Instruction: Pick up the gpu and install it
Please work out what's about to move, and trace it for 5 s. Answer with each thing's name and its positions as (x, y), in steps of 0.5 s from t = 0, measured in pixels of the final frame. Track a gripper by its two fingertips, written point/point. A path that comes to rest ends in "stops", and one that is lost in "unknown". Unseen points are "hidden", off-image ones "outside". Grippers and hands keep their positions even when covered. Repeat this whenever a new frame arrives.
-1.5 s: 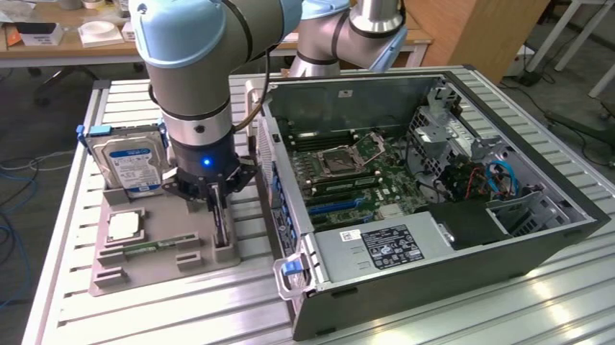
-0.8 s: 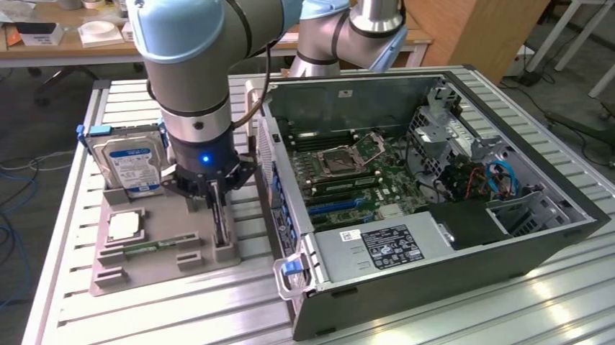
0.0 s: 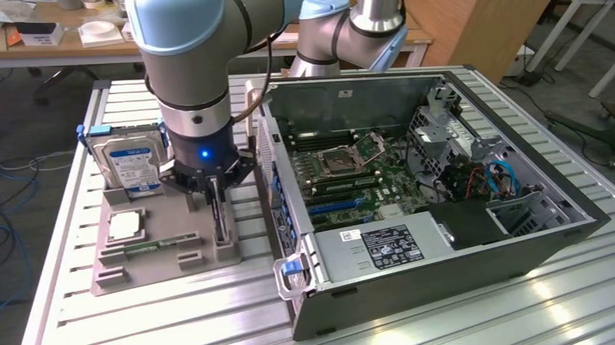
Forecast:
graphics card: (215, 199) (214, 196) (212, 192) (210, 188) (209, 182) (207, 177) (205, 171) stops
gripper: (222, 201)/(211, 203) (221, 197)/(210, 199) (220, 192)/(209, 194) (218, 188)/(207, 189) (214, 183)/(204, 185) (212, 177)/(201, 179) (211, 169)/(200, 171) (210, 165)/(199, 167) (210, 165)/(199, 167) (211, 173)/(199, 175) (211, 174)/(199, 176)

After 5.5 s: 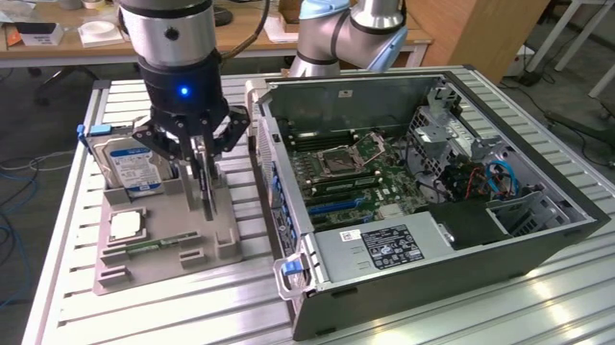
graphics card: (203, 170) (201, 161) (199, 152) (198, 143) (197, 136) (196, 131) (195, 126) (195, 121) (194, 117) stops
gripper: (211, 175)/(199, 178) (210, 168)/(197, 170) (208, 159)/(195, 161) (207, 151)/(193, 153) (205, 142)/(192, 144) (204, 134)/(190, 136) (203, 125)/(188, 127) stops

